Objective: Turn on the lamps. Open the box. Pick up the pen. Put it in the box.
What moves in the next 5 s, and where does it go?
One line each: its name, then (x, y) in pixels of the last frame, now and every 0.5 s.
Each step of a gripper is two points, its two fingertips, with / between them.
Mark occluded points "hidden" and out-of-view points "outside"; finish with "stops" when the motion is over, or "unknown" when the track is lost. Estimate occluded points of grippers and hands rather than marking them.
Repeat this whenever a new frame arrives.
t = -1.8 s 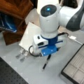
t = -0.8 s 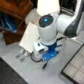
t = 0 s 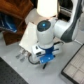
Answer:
black and silver pen: (47, 62) (47, 62) (47, 62) (47, 62) (47, 62) (47, 62) (46, 62) (46, 60) (48, 59) (51, 57) (55, 55)
gripper: (43, 61)/(54, 57) (42, 62)/(52, 59) (42, 64)/(52, 60) (41, 64)/(52, 61) (41, 64)/(52, 61) (43, 64)/(50, 61) (46, 62)/(47, 62) (46, 61)/(47, 60) (47, 59)/(49, 59) (52, 57)/(53, 57) (54, 55)/(56, 55)

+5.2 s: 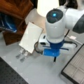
black and silver pen: (56, 54) (59, 53) (64, 52) (71, 54) (79, 57) (82, 61) (83, 67) (83, 70) stops
gripper: (55, 54)/(57, 54) (59, 53)/(61, 53) (64, 51)/(66, 52) (71, 53)/(73, 54) (79, 55)/(81, 56) (83, 58)/outside outside outside outside outside (81, 59)/outside

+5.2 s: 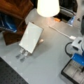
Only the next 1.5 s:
gripper: (80, 58)/outside (76, 52)/outside (67, 46)/(80, 54) (56, 40)/(69, 47)

